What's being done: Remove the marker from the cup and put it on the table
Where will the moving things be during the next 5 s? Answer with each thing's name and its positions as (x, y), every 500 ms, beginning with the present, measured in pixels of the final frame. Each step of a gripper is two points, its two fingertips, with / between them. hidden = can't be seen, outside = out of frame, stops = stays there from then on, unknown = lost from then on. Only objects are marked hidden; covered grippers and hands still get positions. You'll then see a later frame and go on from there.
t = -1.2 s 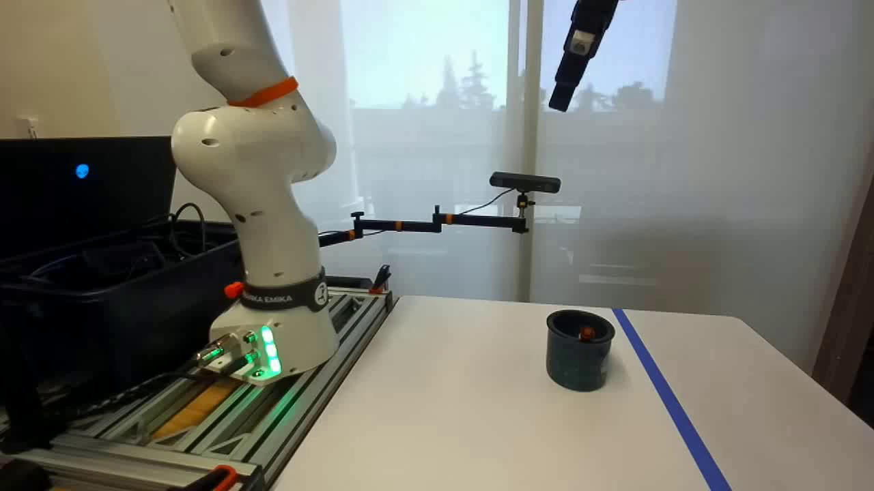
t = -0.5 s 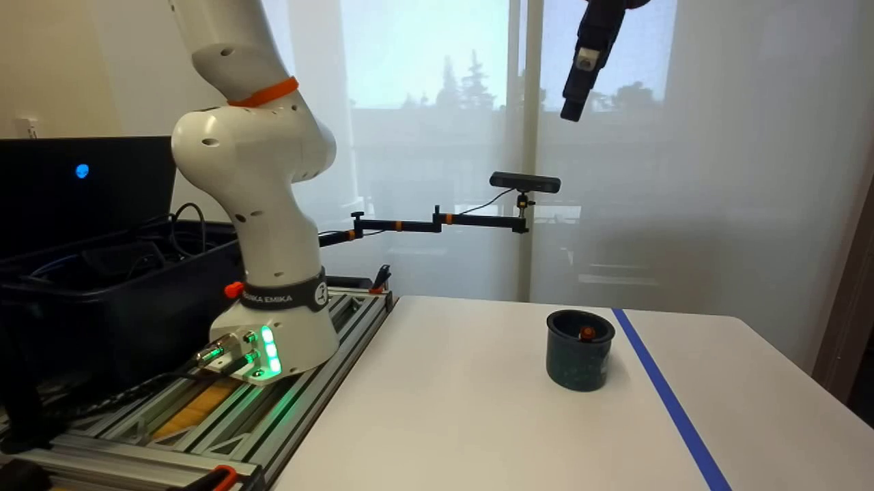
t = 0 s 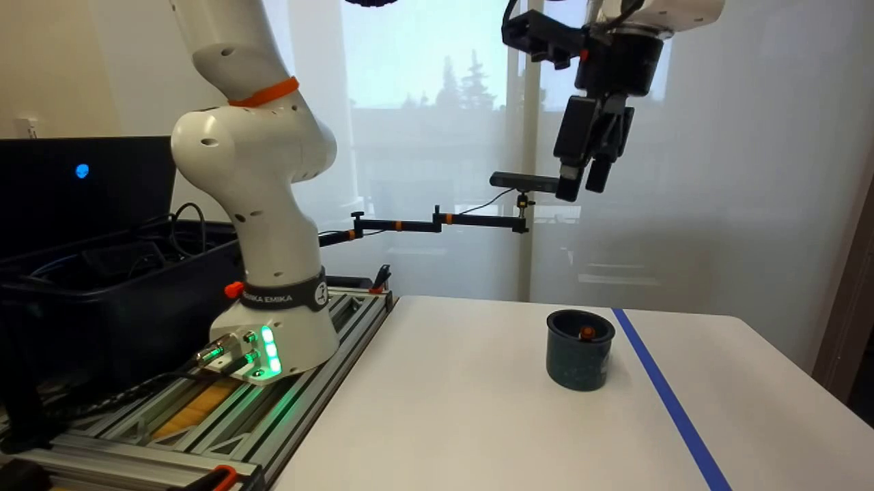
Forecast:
marker with red-brown cap: (580, 351) (580, 351) (580, 351) (580, 351) (580, 351) (580, 351) (580, 351) (581, 351) (590, 350) (609, 323) (671, 299)
gripper: (567, 200)/(592, 193) (557, 259)/(602, 239) (559, 283)/(617, 260) (551, 290)/(610, 274) (550, 305)/(609, 295) (556, 321)/(610, 313) (572, 326)/(605, 322) (572, 333)/(601, 329) (582, 333)/(594, 332) (598, 311)/(612, 309) (655, 281)/(674, 276)

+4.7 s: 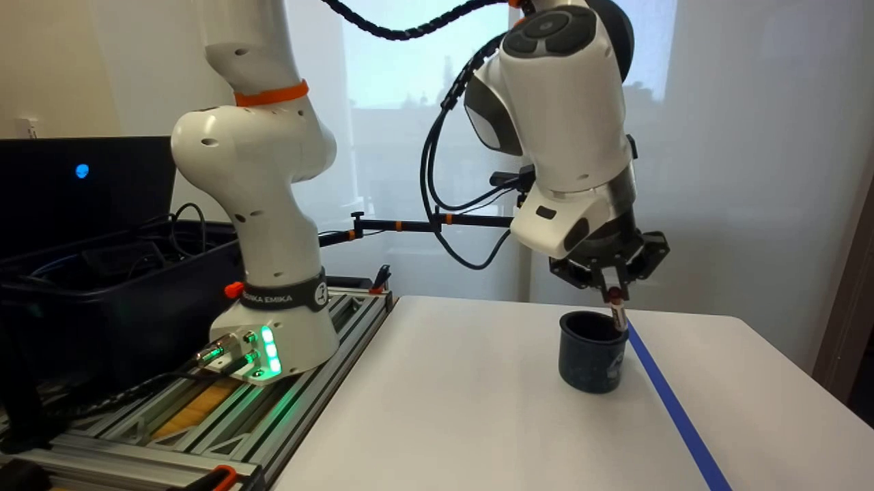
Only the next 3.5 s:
marker with red-brown cap: (617, 308) (690, 300) (657, 353) (623, 406) (607, 434) (607, 447) stops
gripper: (605, 298)/(620, 296) (672, 286)/(692, 281) (648, 349)/(666, 347) (596, 413)/(612, 414) (586, 433)/(601, 435) (572, 433)/(622, 438) (572, 402)/(647, 394) (580, 345)/(644, 314)

